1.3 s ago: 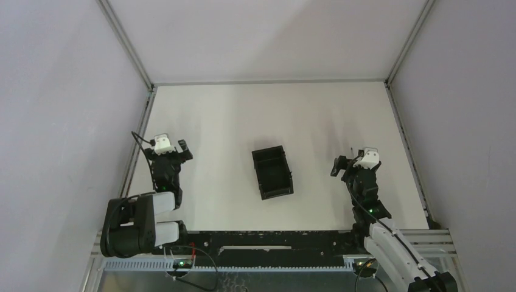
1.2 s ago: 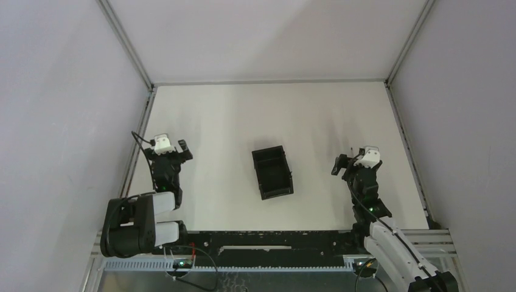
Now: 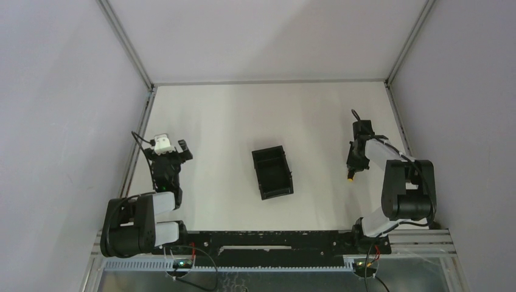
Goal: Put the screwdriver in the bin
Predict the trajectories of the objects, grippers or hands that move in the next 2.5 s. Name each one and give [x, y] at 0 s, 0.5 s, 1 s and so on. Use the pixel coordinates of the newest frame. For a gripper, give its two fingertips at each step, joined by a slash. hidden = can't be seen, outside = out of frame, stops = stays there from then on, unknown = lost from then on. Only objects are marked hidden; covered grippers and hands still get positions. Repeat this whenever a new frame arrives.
black and yellow screwdriver: [352, 165] [327, 166] [299, 168] [276, 171] stops
right gripper: [348, 171]/[354, 172] [326, 173]/[331, 173] [300, 176]/[305, 174] [279, 179]/[284, 175] [295, 165]/[313, 165] [312, 152]/[343, 155]

